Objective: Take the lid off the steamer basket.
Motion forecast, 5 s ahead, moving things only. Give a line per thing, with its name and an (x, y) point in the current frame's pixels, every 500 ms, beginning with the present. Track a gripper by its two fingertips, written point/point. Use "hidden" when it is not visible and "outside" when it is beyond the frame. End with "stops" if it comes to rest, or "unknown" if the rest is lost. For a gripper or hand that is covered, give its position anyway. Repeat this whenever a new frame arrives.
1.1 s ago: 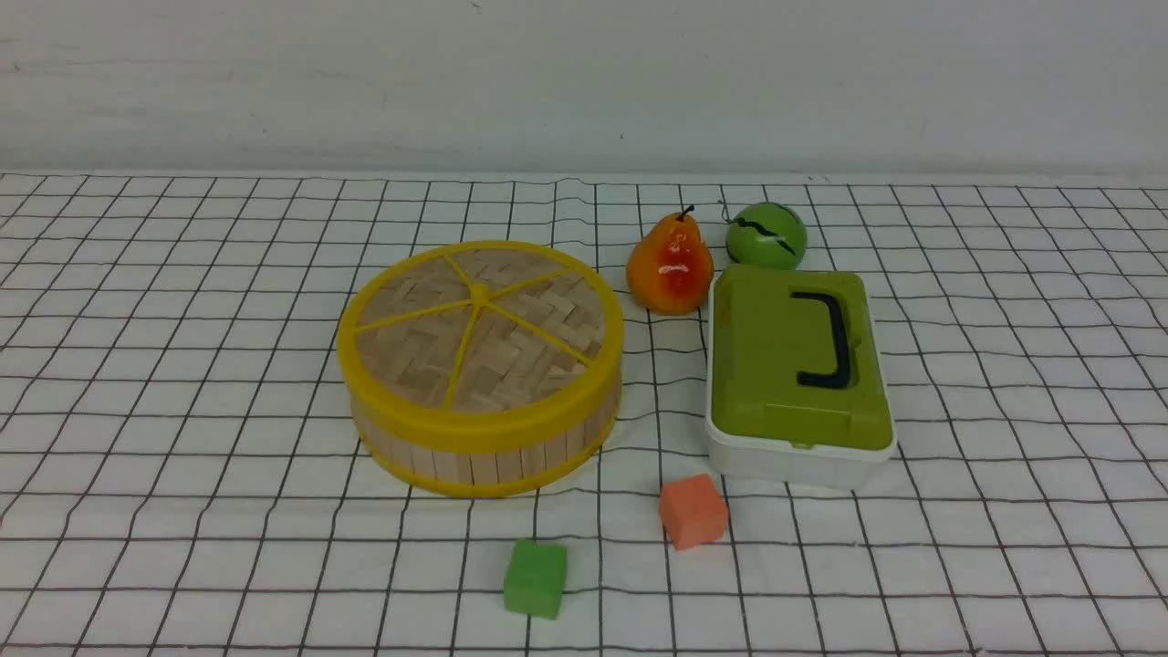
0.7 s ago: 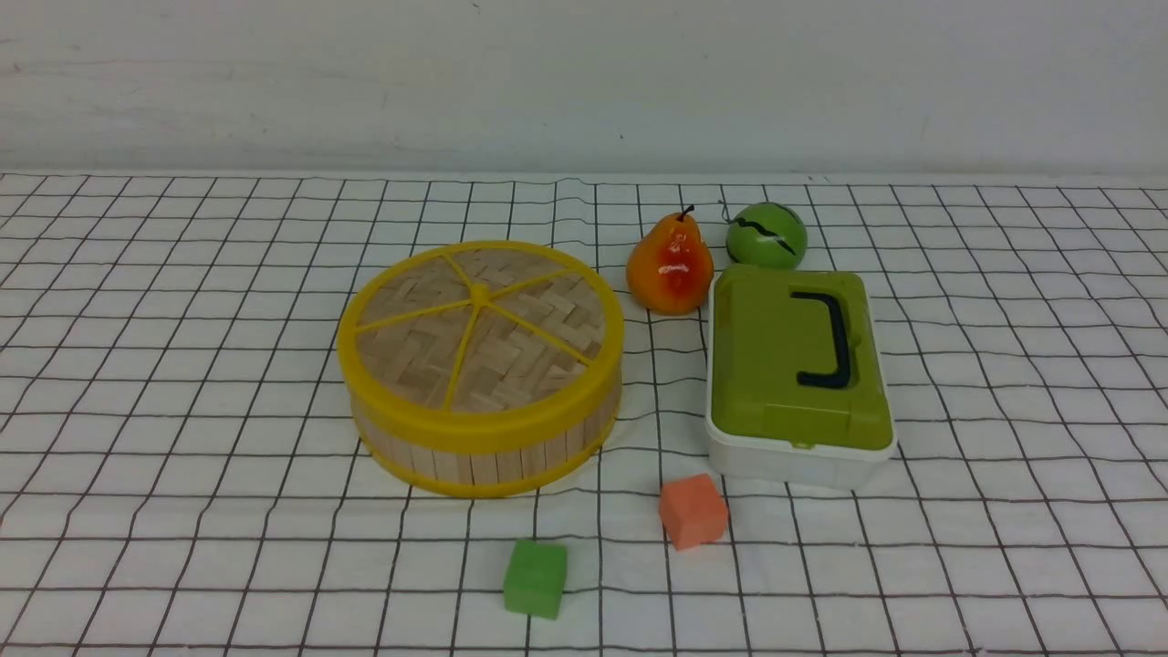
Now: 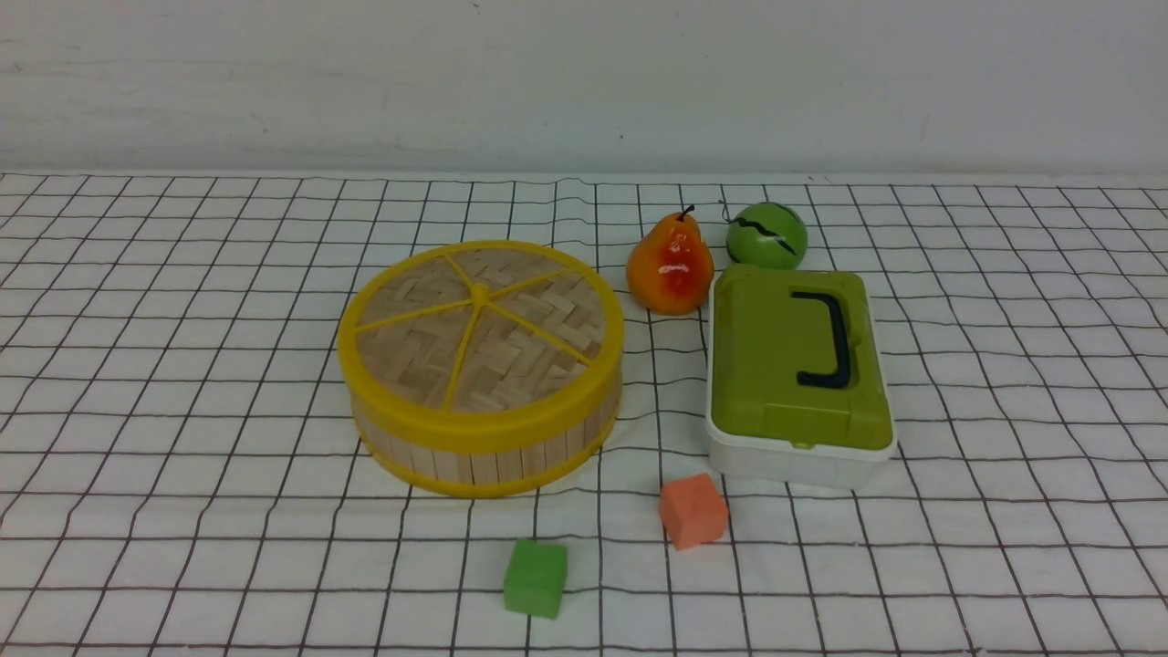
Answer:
yellow-rimmed woven bamboo steamer lid: (480, 341) (480, 341) (480, 341) (480, 341) (480, 341) (480, 341) (479, 342) (479, 343) (476, 332) (382, 277) (193, 316)
robot's left gripper: outside outside outside outside outside outside (413, 284)/(413, 284) (472, 241)/(503, 246) (475, 289)/(492, 293) (406, 119)/(423, 122) (163, 312)/(180, 311)

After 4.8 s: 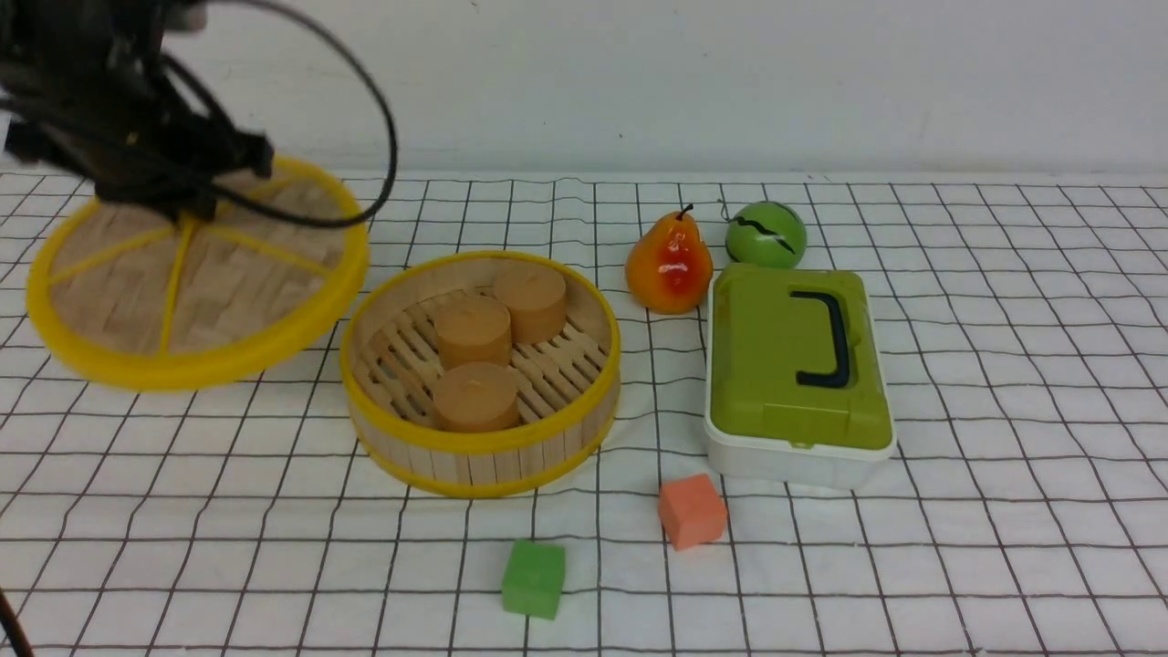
yellow-rimmed woven bamboo steamer lid: (197, 272) (184, 405) stops
robot's left gripper: (192, 207)/(210, 208) (172, 352)/(188, 350) (122, 227)/(156, 221) outside (78, 442)/(78, 442) outside outside outside stops

